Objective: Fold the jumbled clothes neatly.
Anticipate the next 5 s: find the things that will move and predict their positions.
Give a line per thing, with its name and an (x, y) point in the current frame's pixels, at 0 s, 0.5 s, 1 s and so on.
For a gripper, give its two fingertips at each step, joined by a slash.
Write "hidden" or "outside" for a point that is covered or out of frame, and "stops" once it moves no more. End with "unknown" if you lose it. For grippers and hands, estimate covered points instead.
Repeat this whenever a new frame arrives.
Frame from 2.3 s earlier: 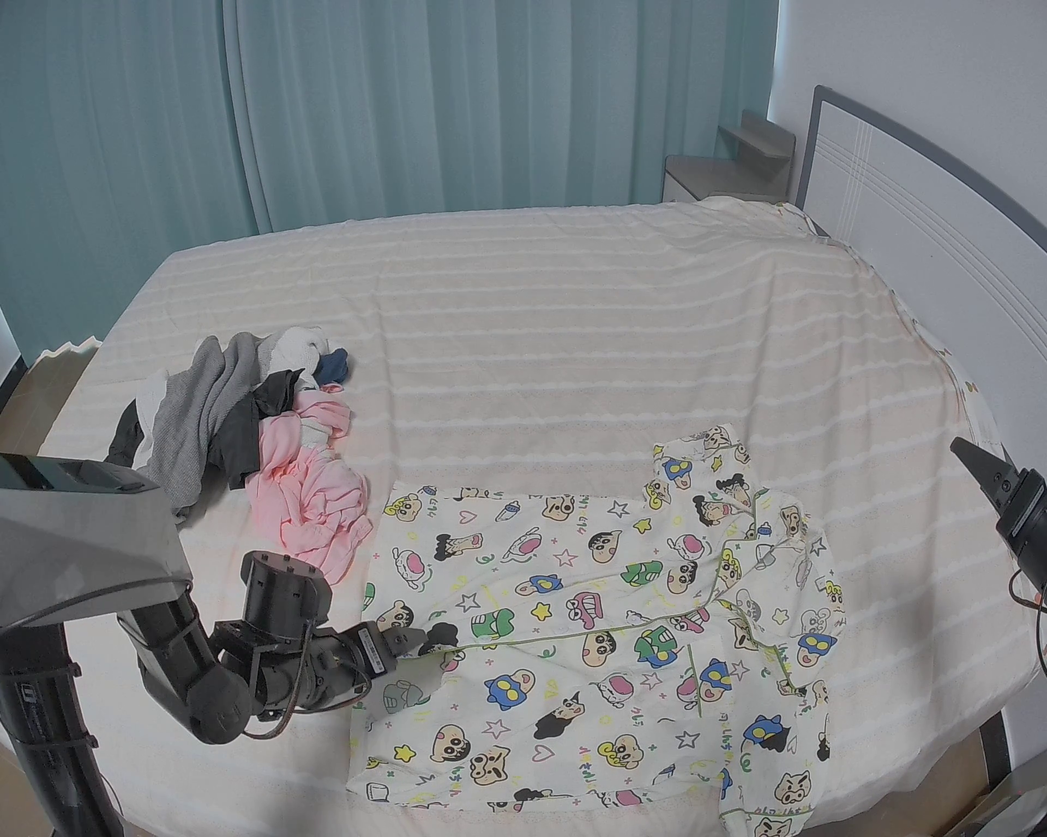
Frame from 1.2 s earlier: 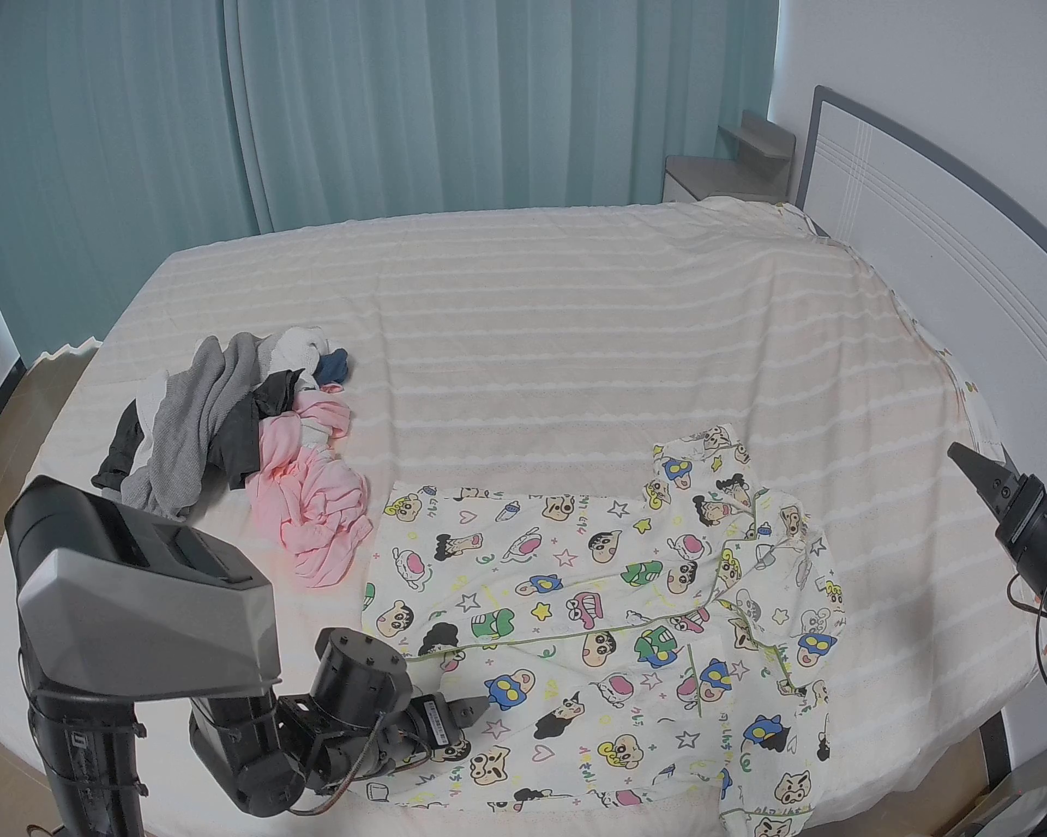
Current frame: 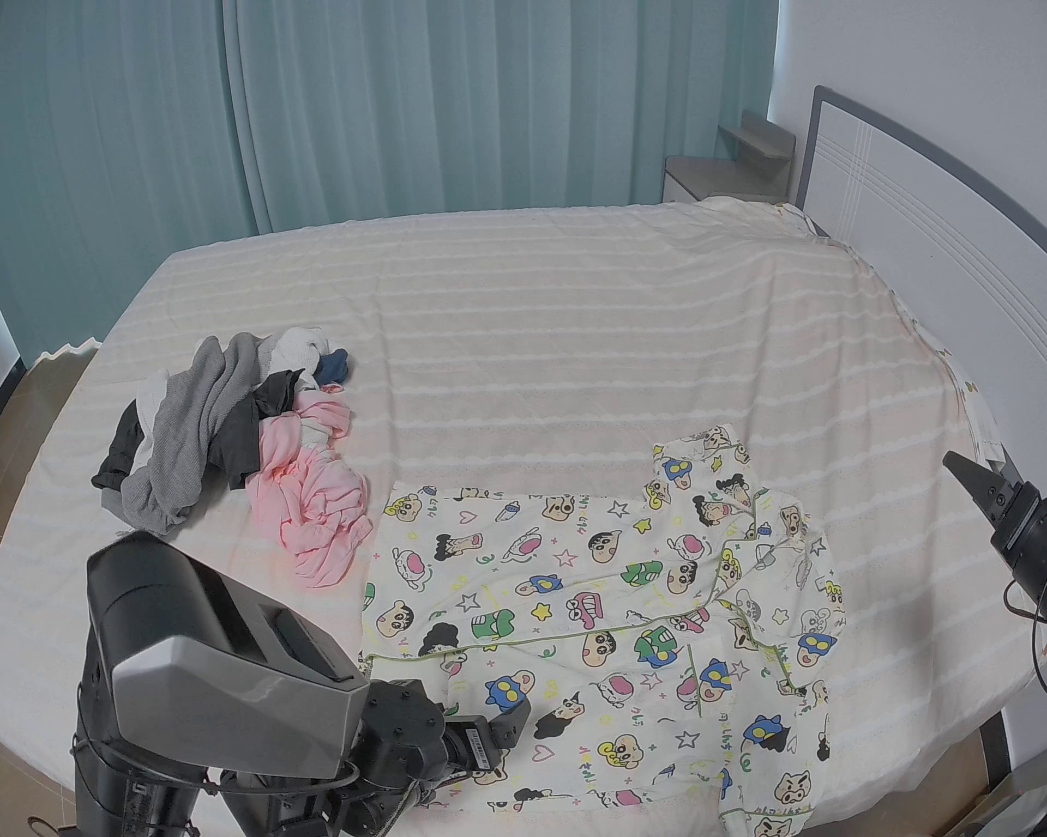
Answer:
robot's left gripper: (442, 705)/(522, 699) (380, 692)/(452, 684) (377, 728)/(442, 713) (374, 735)/(438, 717) (372, 749)/(437, 733) (372, 753)/(440, 745) (394, 750)/(406, 749) (368, 726)/(371, 726) (350, 715)/(353, 714) (346, 718)/(349, 716) (319, 712)/(322, 710)

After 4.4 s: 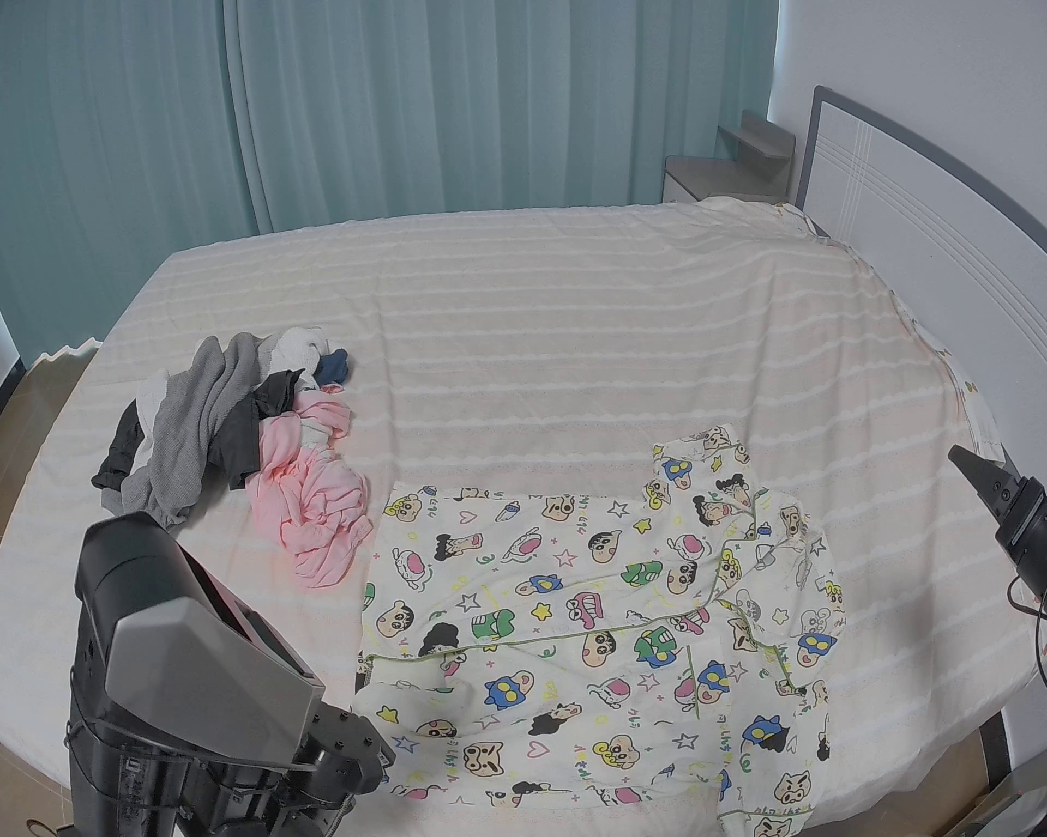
white cartoon-print pajama shirt: (607, 639) (606, 640) (605, 641) (605, 641) (605, 641) (605, 641) (609, 639) (618, 636) (622, 634) (622, 634) (620, 623)
robot's left gripper: (351, 721)/(354, 720) (323, 710)/(325, 709) (304, 712)/(307, 711) (320, 648)/(323, 646) (303, 573)/(305, 571) (301, 568)/(303, 566) (301, 572)/(303, 569) (300, 571)/(302, 569) (302, 574)/(304, 572) (309, 582)/(311, 580) (335, 607)/(336, 605)
robot's right gripper: (958, 441)/(984, 481) (961, 438)/(986, 479) (960, 439)/(986, 480) (923, 495)/(957, 533) (860, 528)/(900, 558) (818, 537)/(859, 561) (816, 565)/(827, 569) (843, 541)/(845, 542) (858, 538)/(863, 540) (846, 538)/(892, 558) (839, 621)/(885, 633)

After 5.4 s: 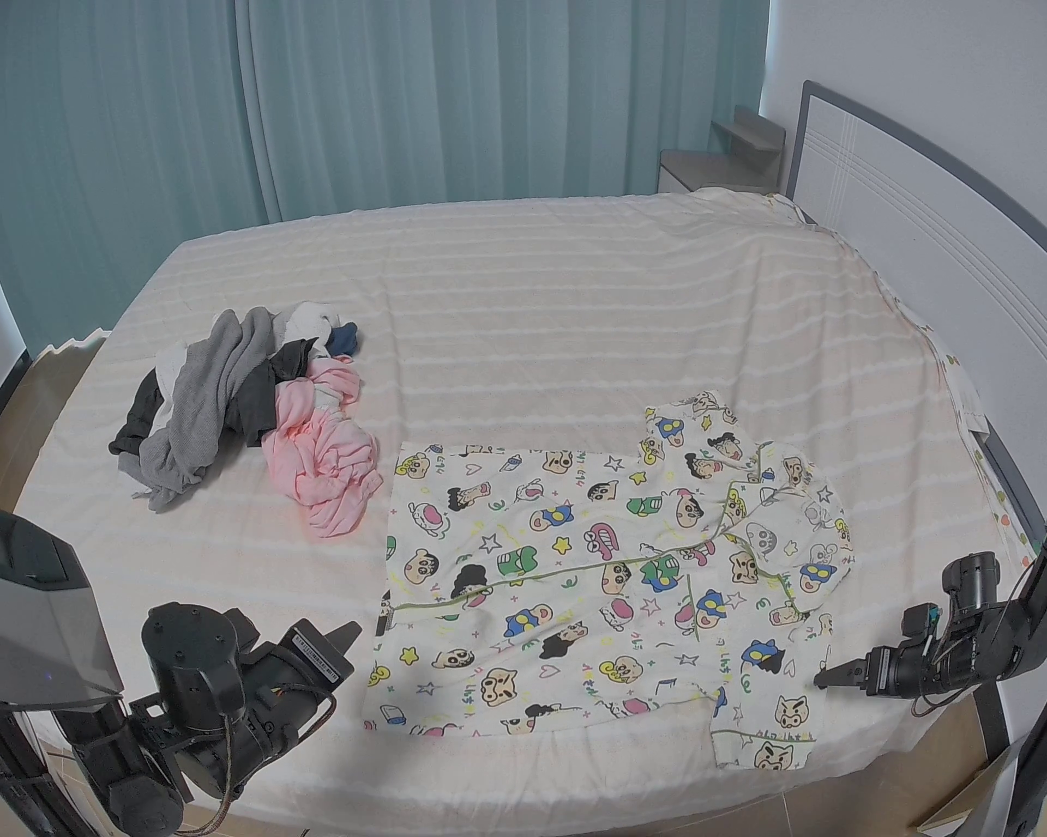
white cartoon-print pajama shirt: (615, 584) (613, 563) (611, 543) (610, 537) (611, 539) stops
robot's left gripper: (350, 628)/(352, 625) (354, 637)/(356, 635) (355, 642)/(357, 640) (355, 643)/(358, 641) (354, 644)/(356, 642) (390, 686)/(393, 684) (416, 693)/(419, 692) (385, 703)/(442, 665) (396, 684)/(454, 642) (400, 662)/(441, 632) (405, 652)/(407, 650)
robot's right gripper: (817, 672)/(863, 677) (787, 671)/(835, 672) (753, 674)/(801, 678) (765, 676)/(777, 677) (782, 691)/(784, 691) (808, 705)/(811, 704) (821, 696)/(824, 696) (824, 694)/(827, 694) stops

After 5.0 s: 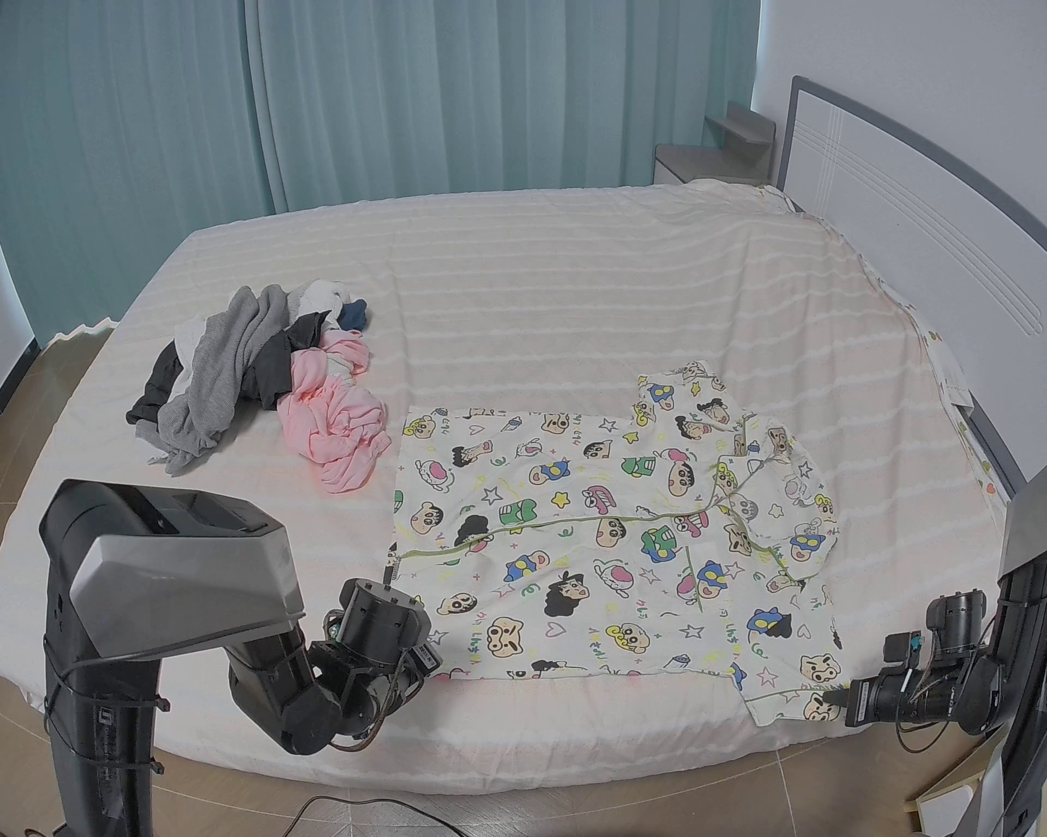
white cartoon-print pajama shirt: (617, 543) (615, 551) (613, 570) (613, 587) (614, 589) (616, 572) (616, 554) (615, 541) stops
robot's left gripper: (405, 652)/(407, 650) (389, 681)/(392, 679) (377, 713)/(381, 712) (376, 749)/(379, 747) (386, 737)/(390, 735) (395, 655)/(398, 653) (388, 572)/(391, 570) (397, 547)/(400, 545) (399, 552)/(401, 549) (396, 552)/(398, 550) (372, 579)/(423, 529)
robot's right gripper: (827, 689)/(830, 688) (833, 708)/(836, 707) (842, 729)/(845, 728) (848, 746)/(851, 745) (853, 735)/(855, 734) (865, 672)/(867, 671) (863, 602)/(865, 602) (840, 558)/(843, 559) (815, 532)/(818, 532) (810, 520)/(813, 521) (787, 510)/(830, 524)

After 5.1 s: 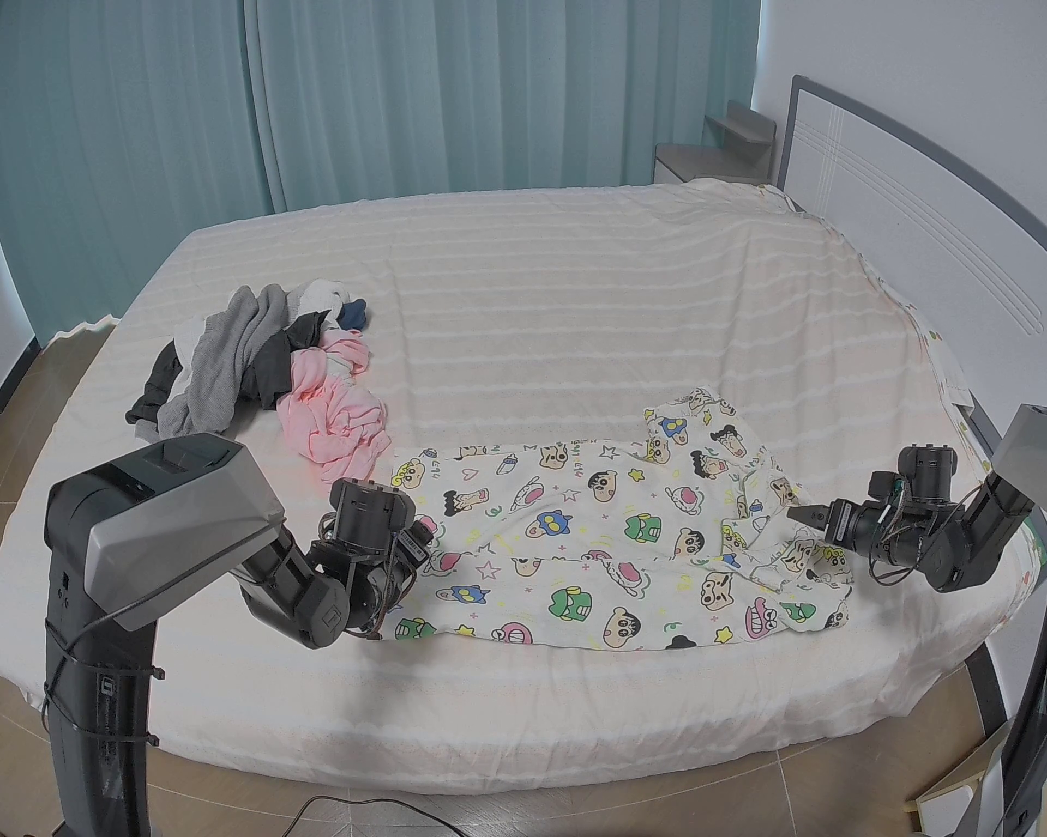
robot's left gripper: (370, 577)/(421, 527) (320, 558)/(362, 495) (302, 597)/(328, 512) (306, 607)/(331, 523) (310, 618)/(336, 536) (310, 620)/(336, 539) (310, 621)/(336, 539) (312, 623)/(339, 542) (314, 632)/(342, 552) (315, 636)/(343, 557) (320, 641)/(350, 564)
robot's right gripper: (791, 503)/(836, 519) (812, 489)/(851, 524) (790, 532)/(832, 572) (799, 567)/(844, 589) (819, 591)/(823, 593) (839, 602)/(841, 603) (825, 562)/(869, 575) (793, 541)/(834, 576) (762, 583)/(803, 625) (755, 570)/(795, 614) (753, 556)/(794, 600)

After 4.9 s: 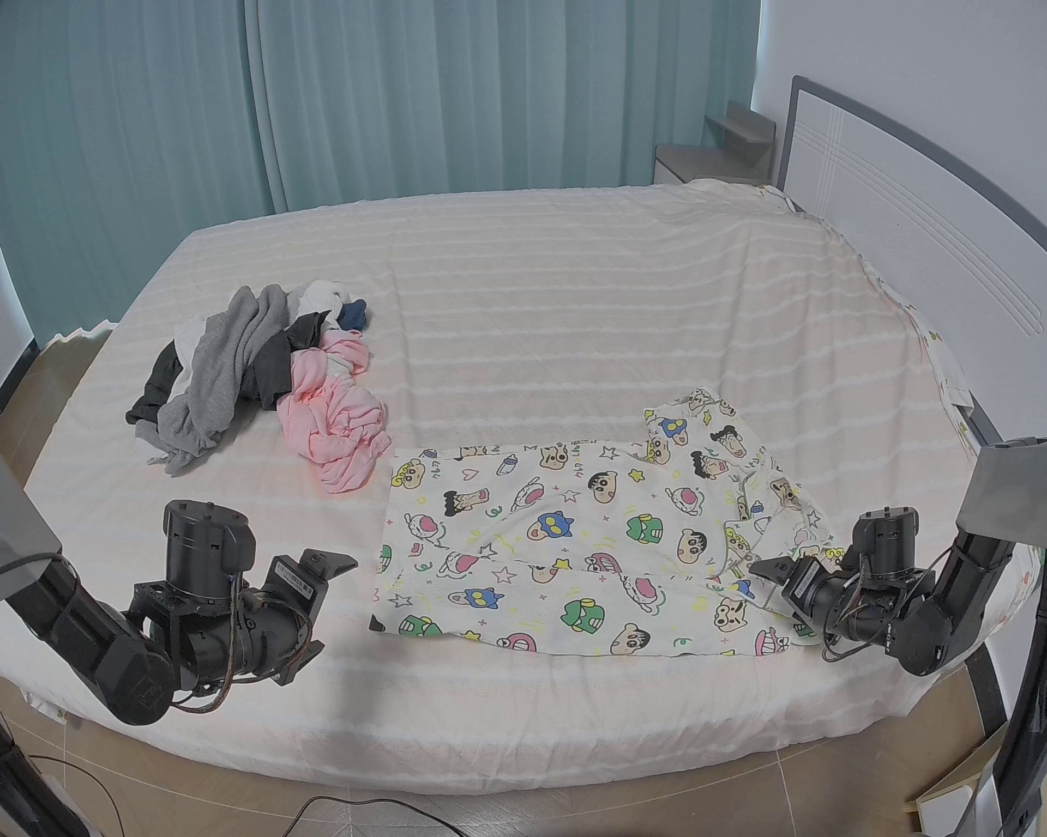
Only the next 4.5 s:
robot's right gripper: (753, 560)/(794, 604) (756, 562)/(786, 593) (764, 590)/(767, 592) (750, 607)/(753, 609) (729, 608)/(765, 632) (764, 574)/(810, 615) (789, 548)/(829, 591) (789, 535)/(826, 580) (779, 537)/(817, 581) (795, 562)/(798, 566)

